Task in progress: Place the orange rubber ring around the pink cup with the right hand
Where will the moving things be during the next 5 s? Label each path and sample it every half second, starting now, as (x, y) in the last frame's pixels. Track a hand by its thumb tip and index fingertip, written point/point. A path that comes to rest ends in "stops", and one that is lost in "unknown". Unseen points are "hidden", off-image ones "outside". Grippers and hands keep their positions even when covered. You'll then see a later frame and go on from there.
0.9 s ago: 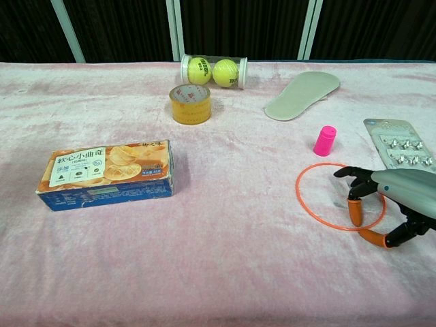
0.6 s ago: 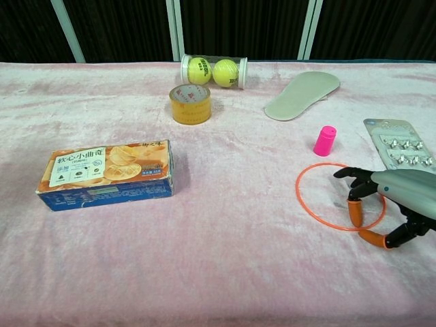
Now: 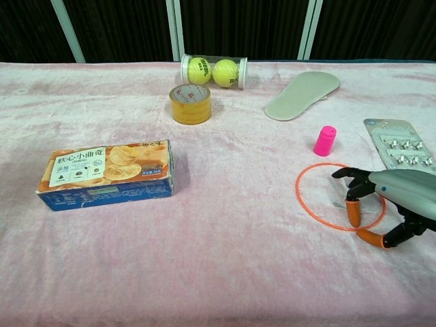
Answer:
orange rubber ring: (341, 196) (341, 196) (343, 190) (346, 190) (354, 171) (361, 136) (361, 115) (350, 130) (341, 153) stops
right robot hand: (358, 232)/(356, 225) (358, 232)/(356, 225) (357, 231)/(356, 225) (362, 229)/(361, 224) (372, 210)/(371, 205) (378, 170)/(376, 165) (375, 143)/(374, 140) (366, 154)/(364, 150) (367, 161)/(359, 157) (384, 144)/(375, 140) outside

